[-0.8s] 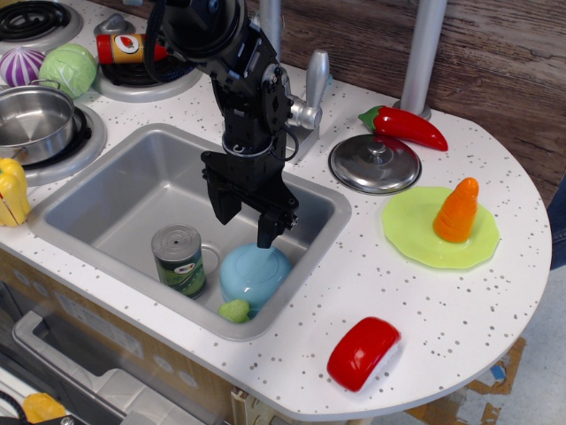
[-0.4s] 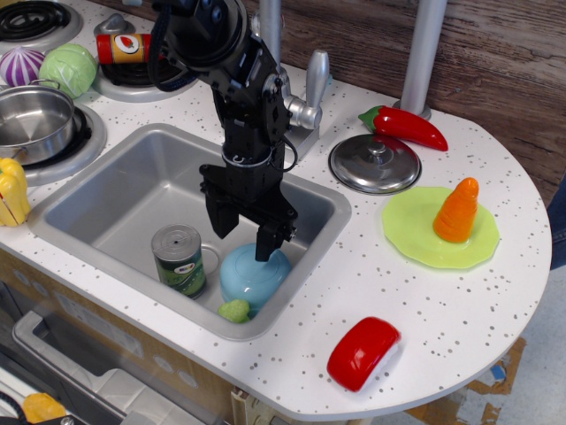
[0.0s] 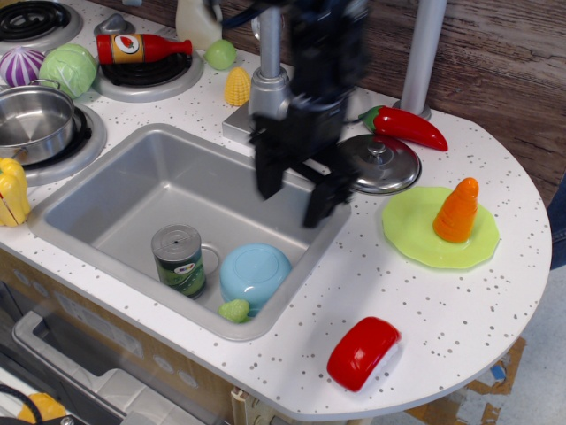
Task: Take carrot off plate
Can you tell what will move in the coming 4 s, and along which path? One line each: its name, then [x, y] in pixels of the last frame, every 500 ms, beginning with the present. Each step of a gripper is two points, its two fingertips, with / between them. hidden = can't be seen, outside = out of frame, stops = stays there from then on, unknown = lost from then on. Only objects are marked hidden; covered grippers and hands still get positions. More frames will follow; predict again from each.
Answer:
orange toy carrot: [456, 213] [456, 213] [456, 213] [456, 213] [450, 212] [433, 208] [401, 212] [370, 232] [351, 243]
black robot gripper: [266, 197]/[310, 226] [348, 167]/[397, 196] [409, 164]/[461, 193] [433, 177]/[486, 205] [431, 190]/[479, 214] [420, 191]/[457, 212] [391, 197]/[423, 217] [352, 224]/[392, 246] [328, 240]/[374, 264]

